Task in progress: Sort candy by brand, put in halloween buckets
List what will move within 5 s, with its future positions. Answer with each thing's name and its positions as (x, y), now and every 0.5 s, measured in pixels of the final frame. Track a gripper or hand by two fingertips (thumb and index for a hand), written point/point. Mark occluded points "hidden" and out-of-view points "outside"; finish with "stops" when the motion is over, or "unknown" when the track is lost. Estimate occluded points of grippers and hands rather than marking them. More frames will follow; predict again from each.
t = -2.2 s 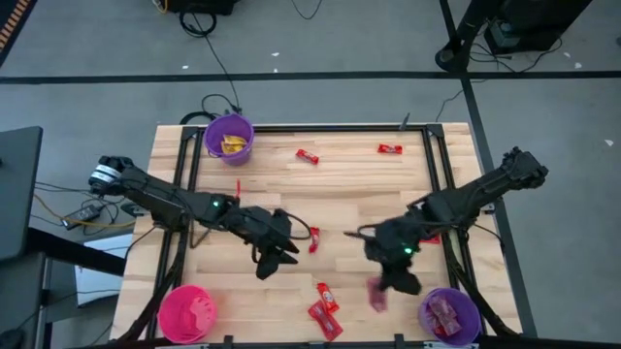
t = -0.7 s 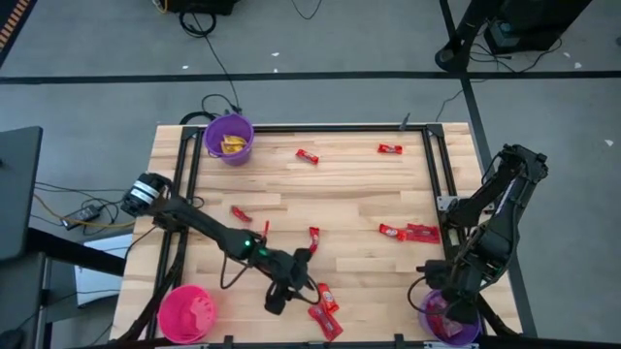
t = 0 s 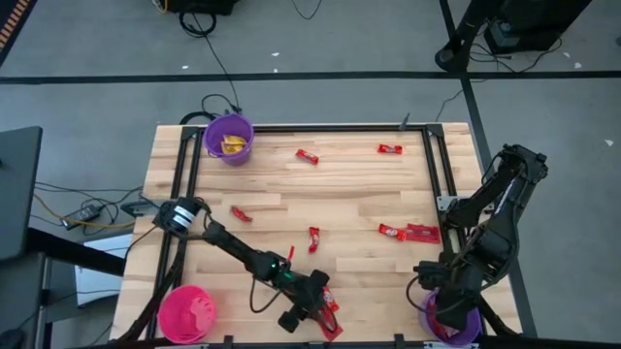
large red candy packet: (325, 320) (328, 313) (353, 295) (376, 281) (386, 281) (420, 293) (447, 311) (445, 317) (439, 321) stops
robot's left gripper: (324, 311)/(318, 320) (317, 302)/(316, 306) (349, 293)/(349, 295) (367, 271)/(366, 273) (371, 269)/(371, 272) (366, 271)/(363, 284) (364, 263)/(361, 276) (366, 248)/(365, 259) (349, 213)/(348, 223) (333, 200)/(332, 209) (321, 195)/(320, 204)
robot's right gripper: (440, 313)/(441, 302) (434, 311)/(434, 299) (403, 295)/(404, 283) (389, 286)/(392, 275) (387, 286)/(387, 285) (437, 291)/(437, 291) (483, 324)/(483, 324) (478, 320)/(480, 311) (420, 267)/(425, 256) (402, 223)/(405, 213) (416, 231)/(418, 221)

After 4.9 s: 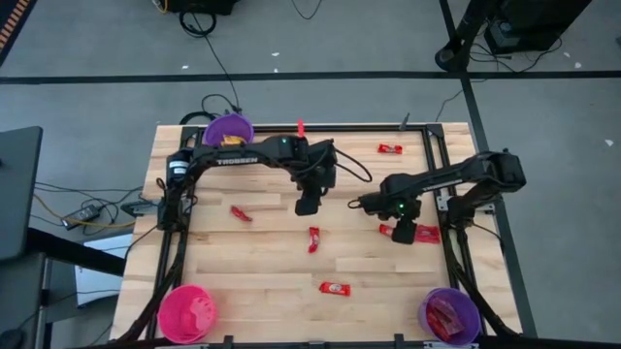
large red candy packet: (422, 234) (422, 234) (413, 233) (408, 248) (425, 285) (445, 318) (445, 321) (444, 319) stops
small red candy bar: (392, 232) (392, 232) (384, 230) (371, 229) (366, 230) stops
robot's left gripper: (321, 196)/(320, 205) (318, 196)/(317, 204) (306, 196)/(306, 205) (305, 212)/(305, 222) (311, 224)/(310, 233) (316, 227)/(315, 236) (318, 213)/(318, 222) (318, 164)/(319, 172) (308, 152)/(309, 160) (304, 152)/(304, 157) (297, 153)/(297, 153)
robot's right gripper: (412, 229)/(415, 219) (422, 237)/(424, 227) (417, 232)/(417, 231) (387, 236)/(388, 235) (424, 284)/(424, 283) (442, 314)/(443, 310) (423, 310)/(426, 299) (388, 256)/(390, 247) (372, 236)/(377, 228) (366, 224)/(372, 217) (360, 215)/(365, 208)

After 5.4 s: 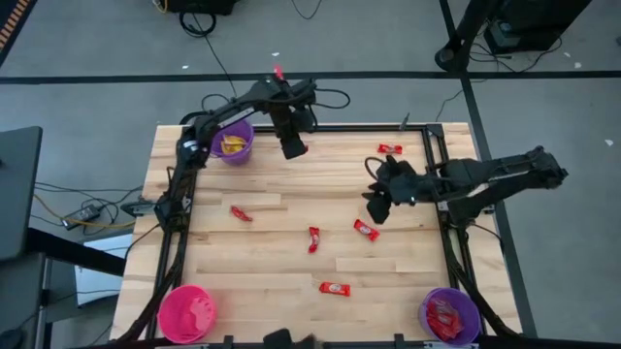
small red candy bar: (299, 146) hidden hidden (227, 269) (208, 294) hidden hidden (195, 308) stops
hand on the right: outside outside outside outside outside outside outside outside outside (425, 343)/(437, 334) (413, 339)/(423, 324)
robot's left gripper: (293, 148)/(293, 148) (296, 178)/(296, 179) (262, 234)/(262, 235) (227, 266)/(227, 267) (200, 302)/(200, 303) (184, 318)/(187, 320) (189, 314)/(206, 324) (218, 252)/(231, 260) (229, 223)/(241, 234) (235, 208)/(246, 220) (240, 201)/(250, 214)
robot's right gripper: (362, 196)/(368, 188) (373, 184)/(377, 175) (365, 192)/(367, 183) (347, 200)/(348, 192) (329, 205)/(330, 196) (330, 217)/(332, 209) (351, 182)/(355, 173) (373, 149)/(380, 144) (377, 142)/(385, 138) (383, 148)/(387, 140) (387, 149)/(387, 141)

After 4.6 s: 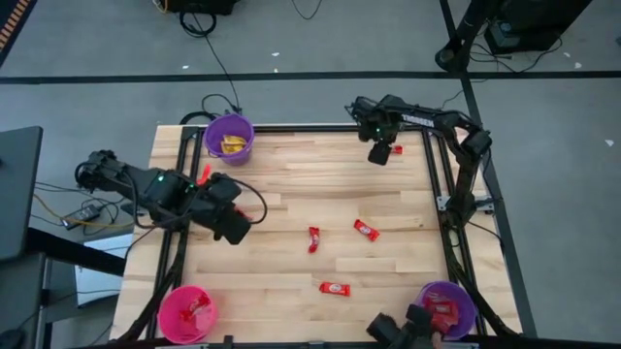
large red candy packet: (438, 317) (438, 317) (440, 319) (439, 325) (439, 324) (442, 322) (442, 322) (442, 323) (442, 322) (442, 320) (406, 312)
large red candy packet: (441, 310) (441, 310) (443, 313) (442, 319) (442, 318) (446, 316) (446, 316) (446, 317) (446, 316) (446, 314) (410, 307)
purple bucket: (446, 310) (446, 310) (448, 312) (447, 317) (447, 317) (451, 315) (451, 315) (450, 317) (451, 316) (451, 314) (414, 307)
hand on the right: (425, 343)/(437, 334) (409, 337)/(419, 322) (406, 332)/(416, 316) (410, 338)/(421, 323) (405, 342)/(414, 329) outside outside outside outside (380, 330)/(404, 327) outside
robot's left gripper: (236, 206)/(247, 218) (240, 202)/(250, 215) (240, 202)/(250, 215) (240, 202)/(250, 214) (243, 195)/(251, 207) (251, 192)/(257, 204) (251, 187)/(256, 200) (252, 181)/(257, 194) (251, 180)/(253, 194) (249, 177)/(252, 191) (253, 169)/(256, 183)
robot's right gripper: (385, 151)/(388, 143) (386, 149)/(386, 140) (382, 146)/(382, 138) (387, 147)/(388, 138) (370, 147)/(374, 139) (379, 146)/(386, 140) (378, 149)/(385, 143) (351, 162)/(359, 159) (374, 139)/(383, 140) (376, 133)/(385, 135) (345, 140)/(353, 140)

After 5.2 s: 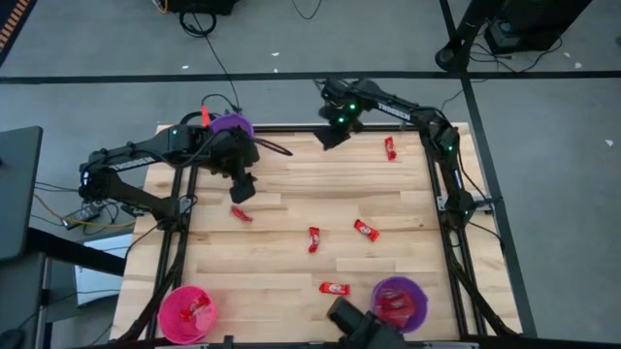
large red candy packet: (392, 309) (388, 306) (387, 310) (373, 319) (362, 327) stops
large red candy packet: (396, 304) (391, 302) (391, 305) (377, 315) (366, 322) stops
purple bucket: (400, 304) (398, 303) (396, 304) (381, 314) (369, 321) stops
hand on the right: outside (408, 338)/(425, 329) (433, 338)/(441, 326) (430, 334)/(439, 321) (428, 330)/(438, 317) (432, 329)/(441, 316) (432, 336)/(442, 324) (434, 342)/(443, 332) outside outside outside
robot's left gripper: (252, 166)/(256, 180) (253, 166)/(260, 177) (259, 166)/(268, 175) (259, 166)/(268, 174) (258, 165)/(268, 173) (258, 164)/(268, 172) stops
robot's right gripper: (325, 149)/(331, 147) (370, 125)/(376, 121) (397, 141)/(403, 139) (380, 143)/(383, 142) (385, 122)/(390, 120) (389, 139)/(392, 136) (392, 143)/(395, 140) (397, 153)/(400, 150) (401, 157)/(404, 154) (398, 163)/(401, 158) (392, 165)/(398, 157)

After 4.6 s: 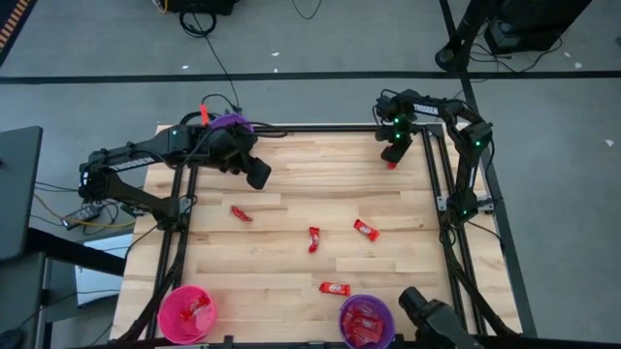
small red candy bar: (393, 158) (392, 158) (398, 155) (402, 152) (403, 152) (404, 149) (387, 140) (345, 141) (330, 150) (326, 156) (323, 152)
robot's left gripper: (258, 161)/(267, 168) (258, 161)/(267, 167) (258, 161)/(267, 167) (258, 161)/(267, 167) (258, 160)/(267, 167) (258, 160)/(267, 166) (282, 163)/(290, 171) (298, 156)/(306, 164) (320, 142)/(326, 153) (325, 143)/(330, 153) (325, 144)/(327, 148)
robot's right gripper: (396, 163)/(400, 158) (391, 164)/(397, 155) (390, 158)/(393, 148) (397, 153)/(401, 143) (397, 153)/(403, 144) (402, 156)/(407, 151) (387, 141)/(389, 140) (338, 136)/(338, 135) (324, 155)/(324, 152) stops

